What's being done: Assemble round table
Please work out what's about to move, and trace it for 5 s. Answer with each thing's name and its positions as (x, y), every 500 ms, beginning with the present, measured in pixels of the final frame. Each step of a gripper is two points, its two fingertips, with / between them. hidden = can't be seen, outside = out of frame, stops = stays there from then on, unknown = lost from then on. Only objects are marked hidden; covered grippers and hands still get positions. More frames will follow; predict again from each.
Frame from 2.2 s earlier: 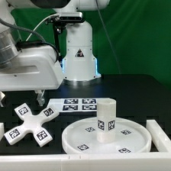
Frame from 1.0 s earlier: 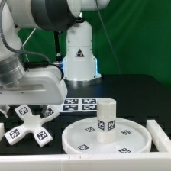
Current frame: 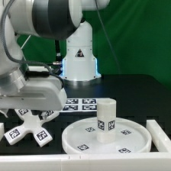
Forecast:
gripper: (13, 116)/(40, 117) (17, 119)/(44, 121) (15, 123)/(42, 122) (14, 122)/(42, 123) (16, 123)/(43, 125) (18, 126)/(44, 127) (17, 126)/(44, 127) (15, 125)/(42, 126) (17, 124)/(44, 127) (18, 124)/(44, 126) (15, 120)/(40, 122)

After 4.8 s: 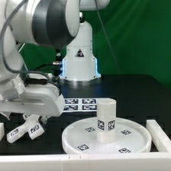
white cross-shaped table base: (30, 124) (30, 124) (30, 123) (30, 123) (30, 123) (30, 123) (39, 107) (50, 94) (63, 86) (77, 84) (91, 83)
gripper: (15, 119)/(40, 122) (15, 122)/(40, 125) (18, 123)/(43, 126) (20, 126)/(44, 128) (23, 126)/(40, 128) (23, 126)/(40, 127) (33, 105)/(51, 107) (33, 105)/(52, 107) (55, 88)/(75, 91) (57, 85)/(78, 89) (72, 87)/(92, 91)

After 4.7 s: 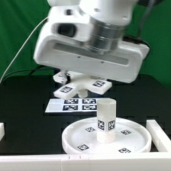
white cross-shaped table base: (83, 83) (96, 83) (106, 85) (108, 90) (108, 93) (104, 94) (104, 94) (104, 94) (104, 94) (104, 94) (107, 95)
gripper: (68, 86)/(88, 89) (74, 87)/(93, 91) (93, 86)/(111, 91) (95, 93)/(113, 96) (95, 96)/(113, 99) (90, 94)/(116, 99) (96, 92)/(123, 98) (103, 81)/(131, 87) (103, 81)/(132, 87) (112, 85)/(141, 91) (114, 91)/(143, 97)

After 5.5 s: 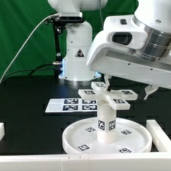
gripper: (111, 90)/(139, 97) (112, 81)/(144, 86) (110, 74)/(143, 76) (109, 85)/(140, 85) (108, 91)/(133, 87) (111, 83)/(128, 78) (101, 88)/(116, 82) (99, 95)/(114, 89) (105, 96)/(119, 90) (102, 97)/(117, 92) (102, 98)/(120, 93)

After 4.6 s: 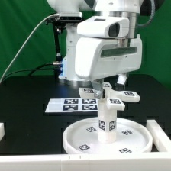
gripper: (102, 97)/(118, 92) (103, 98)/(118, 94) (103, 97)/(118, 95) (99, 96)/(120, 96) (98, 96)/(117, 96) (92, 87)/(123, 85) (97, 86)/(125, 84) (108, 89)/(123, 86) (110, 91)/(120, 86) (108, 92)/(116, 86) (106, 95)/(114, 89)

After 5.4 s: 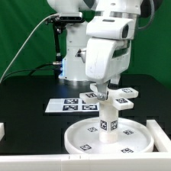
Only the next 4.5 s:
gripper: (103, 99)/(112, 92) (105, 98)/(110, 93) (102, 97)/(113, 94) (100, 95)/(119, 96) (99, 95)/(119, 96) (102, 94)/(115, 97) (99, 90)/(123, 94) (96, 88)/(127, 87) (96, 90)/(125, 86) (99, 92)/(123, 88)

